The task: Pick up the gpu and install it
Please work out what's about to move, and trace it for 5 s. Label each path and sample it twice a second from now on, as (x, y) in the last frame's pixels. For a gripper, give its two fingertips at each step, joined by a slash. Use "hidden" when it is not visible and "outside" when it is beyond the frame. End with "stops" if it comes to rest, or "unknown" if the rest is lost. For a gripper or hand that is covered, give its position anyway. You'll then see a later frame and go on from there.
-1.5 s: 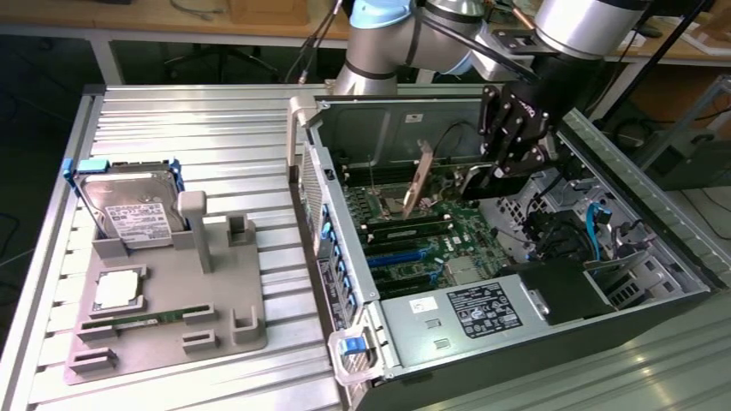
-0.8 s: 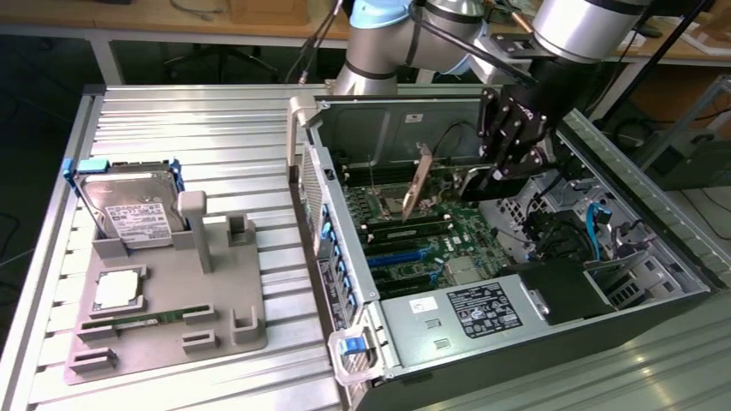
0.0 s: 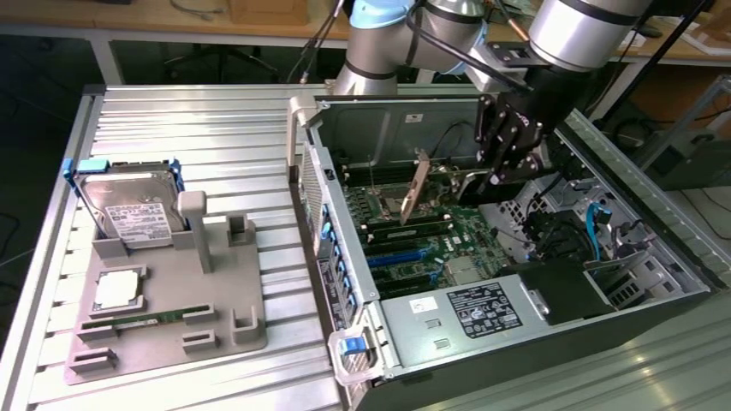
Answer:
graphics card with metal bracket: (465, 186) (464, 187) (463, 188) (463, 190) (462, 190) (461, 191) (460, 192) (458, 192) (454, 192) (451, 193) (448, 193)
gripper: (478, 179)/(484, 189) (478, 179)/(484, 189) (477, 180)/(484, 190) (477, 182)/(483, 192) (476, 183)/(482, 193) (476, 183)/(482, 193) (475, 184)/(481, 194) (474, 185)/(480, 195) (471, 185)/(477, 195) (467, 185)/(472, 195) (462, 185)/(467, 194)

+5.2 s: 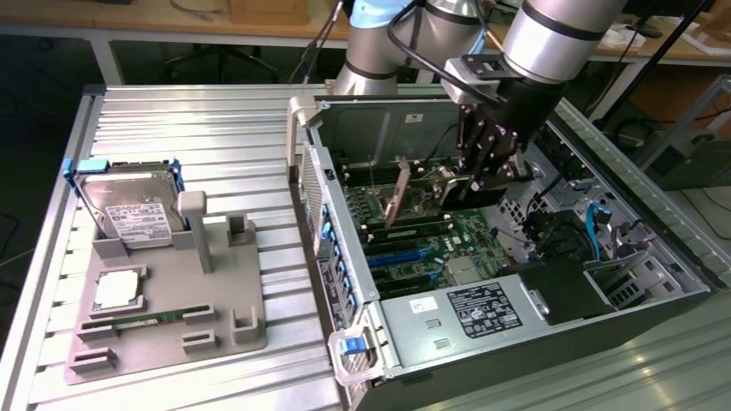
graphics card with metal bracket: (447, 193) (443, 192) (439, 192) (436, 192) (434, 193) (432, 193) (430, 193) (428, 194) (426, 195) stops
gripper: (460, 185)/(466, 194) (456, 184)/(462, 194) (453, 184)/(459, 194) (451, 185)/(456, 195) (449, 185)/(454, 195) (448, 185)/(453, 195) (445, 186)/(451, 196) (443, 187)/(448, 196) (441, 187)/(446, 197) stops

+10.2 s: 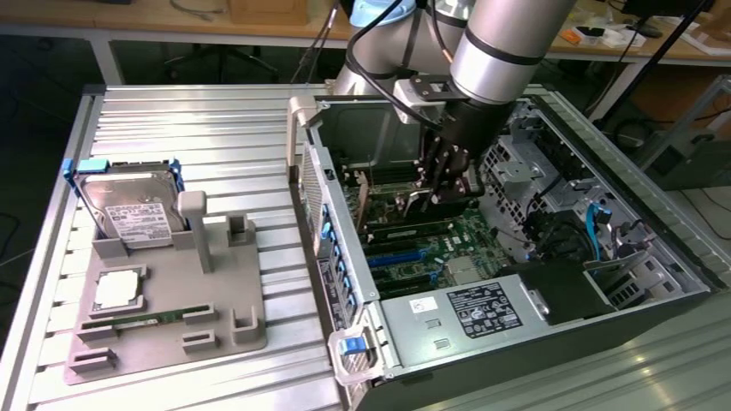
graphics card with metal bracket: (412, 204) (412, 205) (412, 206) (411, 207) (411, 207) (410, 208) (407, 219) (405, 231) (404, 234) stops
gripper: (424, 197)/(429, 207) (424, 198)/(428, 208) (423, 199)/(427, 209) (422, 200)/(427, 209) (422, 200)/(426, 210) (421, 200)/(426, 210) (425, 218)/(429, 228) (412, 224)/(417, 234) (411, 224)/(416, 234) (411, 226)/(415, 237) (409, 230)/(413, 240)

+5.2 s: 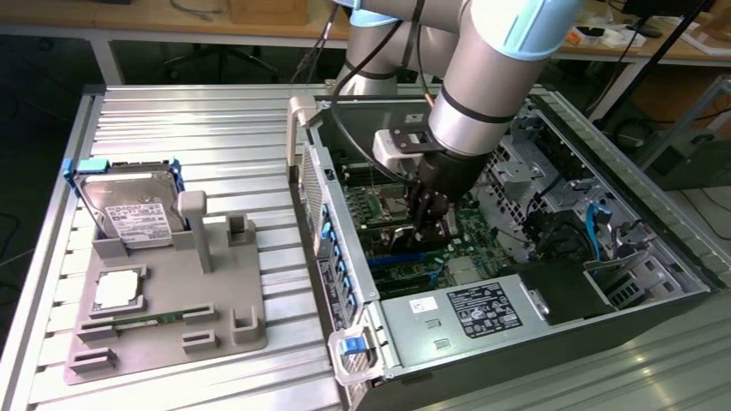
gripper: (409, 231)/(413, 241) (408, 232)/(413, 242) (404, 234)/(408, 245) (404, 237)/(407, 247) (403, 239)/(407, 250) (403, 241)/(407, 252) (402, 245)/(406, 255) (401, 247)/(405, 257) (400, 242)/(407, 261) (404, 230)/(412, 252) (408, 219)/(417, 241)

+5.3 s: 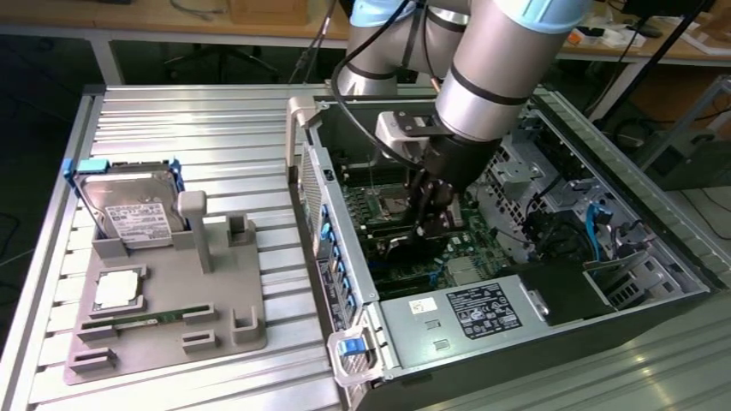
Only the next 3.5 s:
gripper: (409, 221)/(415, 238) (411, 227)/(412, 229) (410, 225)/(411, 226) (410, 224)/(410, 224) (409, 222)/(409, 222) (409, 225)/(409, 225) (407, 229)/(407, 230) (411, 235)/(411, 236)

